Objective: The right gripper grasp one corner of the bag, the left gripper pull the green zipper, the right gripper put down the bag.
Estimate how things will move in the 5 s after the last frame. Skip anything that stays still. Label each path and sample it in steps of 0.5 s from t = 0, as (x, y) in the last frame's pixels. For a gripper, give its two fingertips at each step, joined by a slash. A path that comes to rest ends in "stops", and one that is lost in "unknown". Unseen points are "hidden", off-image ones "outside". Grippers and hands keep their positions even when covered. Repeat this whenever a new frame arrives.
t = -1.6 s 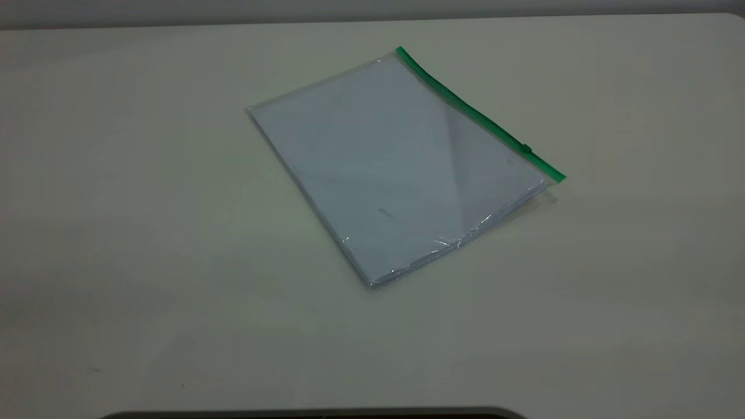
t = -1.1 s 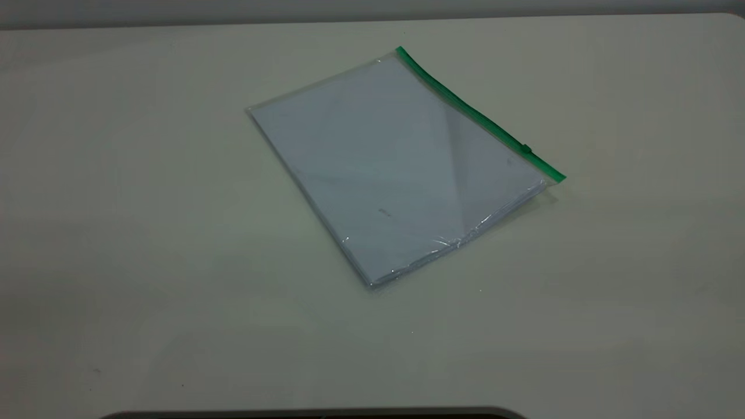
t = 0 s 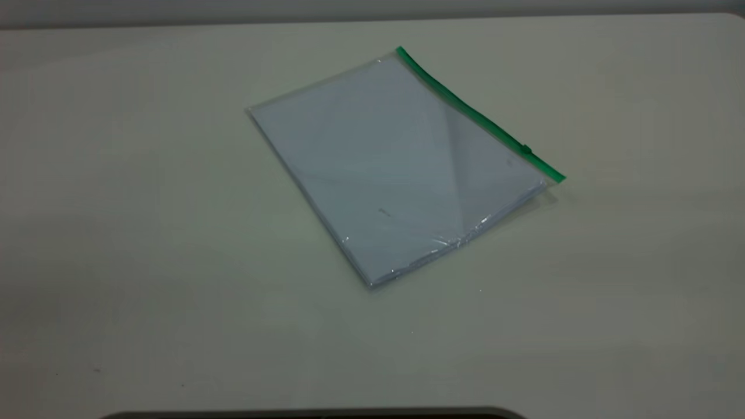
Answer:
clear document bag with green zipper: (397, 163) (397, 163) (397, 163) (397, 163) (397, 163) (395, 161) (374, 186) (344, 184) (317, 163) stops
robot's left gripper: outside outside outside outside outside outside outside outside outside (386, 32)/(398, 42) (405, 49)/(417, 58)
robot's right gripper: outside outside (619, 102)/(662, 108) (582, 133)/(608, 148) (539, 162)/(561, 178) (503, 175)/(522, 189) (480, 173)/(481, 174) (466, 117)/(467, 118) (413, 97)/(414, 98) stops

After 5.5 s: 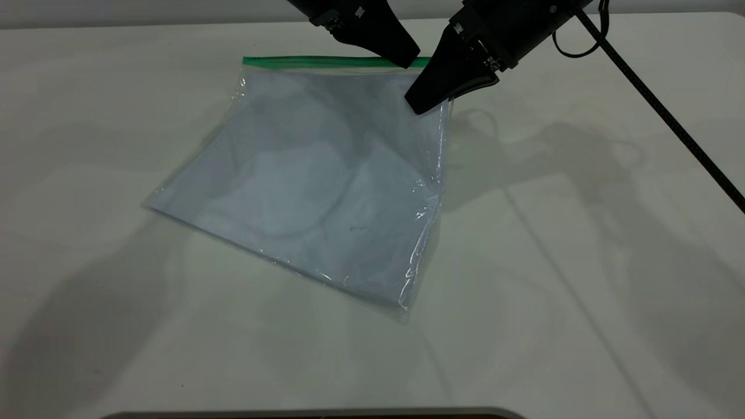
clear document bag with green zipper: (319, 169) (328, 169) (336, 169) (341, 166) (341, 161) (339, 158) (334, 156) (334, 156) (336, 157) (349, 160) (358, 171)
robot's left gripper: (411, 56)/(419, 63) (414, 60)/(417, 63) (414, 62)/(415, 63) (396, 50)/(397, 51) (352, 49)/(353, 51) (303, 52)/(305, 54) (249, 52)/(250, 54) (218, 54)/(220, 57) (205, 59)/(207, 61) (204, 24)/(213, 30) outside
robot's right gripper: (416, 102)/(417, 103) (415, 102)/(416, 103) (427, 90)/(428, 91) (439, 75)/(440, 76) (437, 66)/(438, 67) (436, 64)/(437, 64) (435, 63)/(436, 64) (437, 63)/(438, 63) (439, 64)/(439, 64) (444, 69)/(445, 70) (473, 84)/(483, 81)

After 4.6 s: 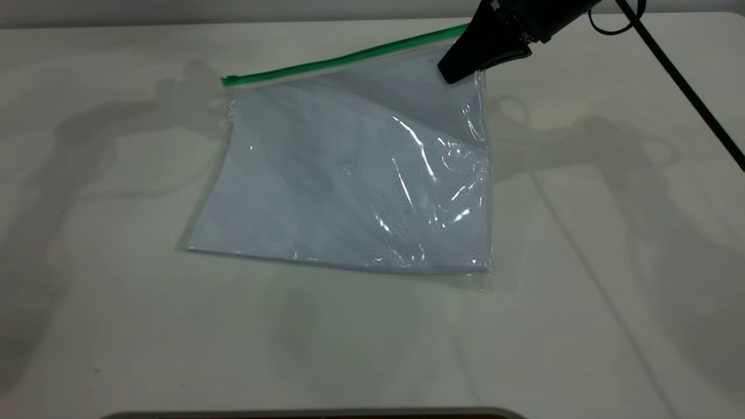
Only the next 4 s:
clear document bag with green zipper: (353, 161) (360, 175) (365, 186) stops
robot's right gripper: (449, 71)/(450, 71) (497, 85)/(513, 78) outside outside outside outside outside outside outside

